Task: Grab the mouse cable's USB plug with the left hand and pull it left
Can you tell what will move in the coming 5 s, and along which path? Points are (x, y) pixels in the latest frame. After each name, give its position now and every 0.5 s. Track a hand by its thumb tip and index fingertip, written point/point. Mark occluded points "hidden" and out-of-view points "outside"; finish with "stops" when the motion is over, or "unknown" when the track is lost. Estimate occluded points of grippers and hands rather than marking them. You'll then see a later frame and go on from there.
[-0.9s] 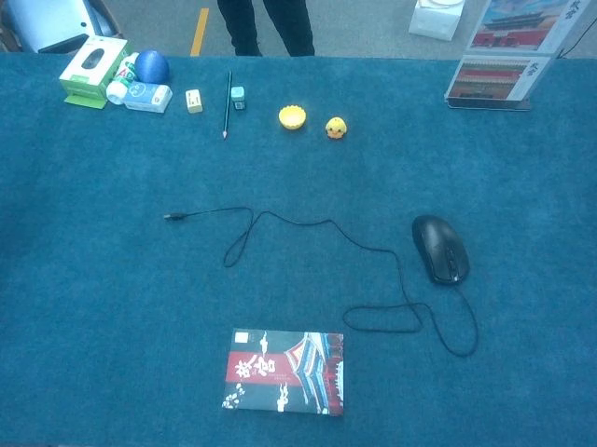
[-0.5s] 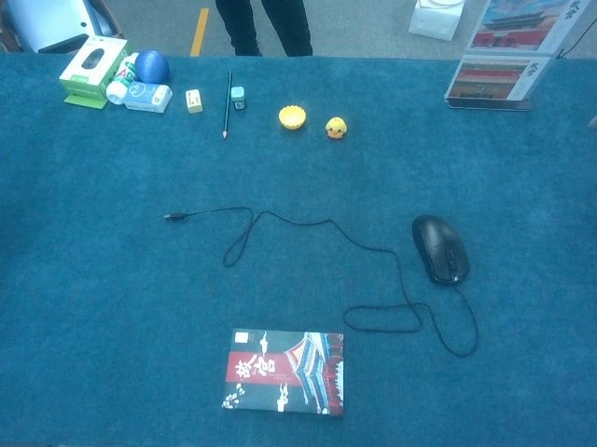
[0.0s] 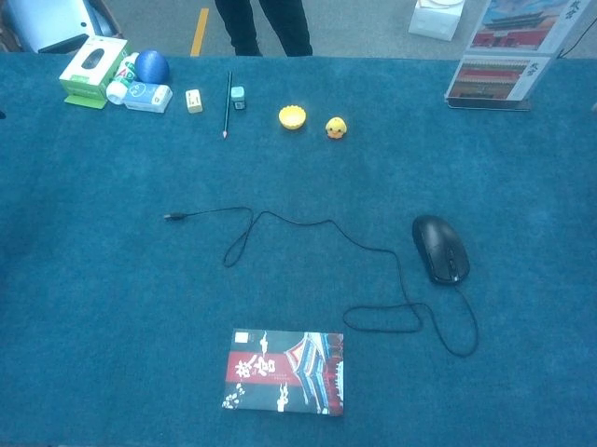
left robot hand: outside (44, 197)/(56, 153) (106, 211)/(118, 172) (135, 222)/(145, 187) (150, 224)/(159, 194) (162, 219)/(168, 193) (166, 217)/(170, 193) (172, 219)/(175, 197) (176, 224)/(177, 204) (177, 225)/(178, 209) (177, 225)/(177, 212)

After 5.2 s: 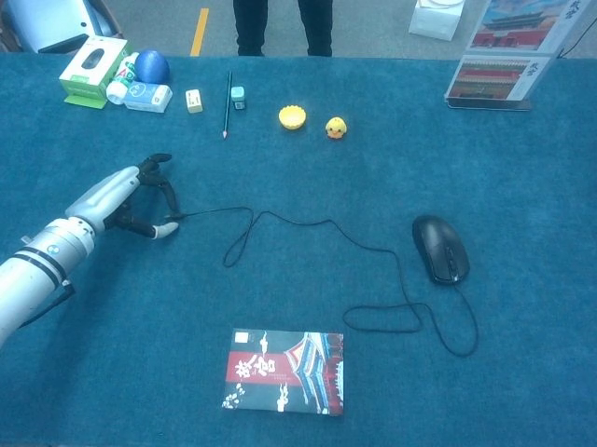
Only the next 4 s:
black USB plug of the mouse cable: (175, 216) (175, 216) (175, 213) (170, 188) (149, 126) (83, 48) (30, 75) (9, 104) (1, 114)
left robot hand: (177, 224)/(176, 213) (177, 223)/(175, 214) (176, 216)/(174, 211) (170, 192)/(168, 185) (148, 131)/(145, 122) (81, 60)/(74, 46) (34, 84)/(25, 68) (18, 108)/(9, 91) outside

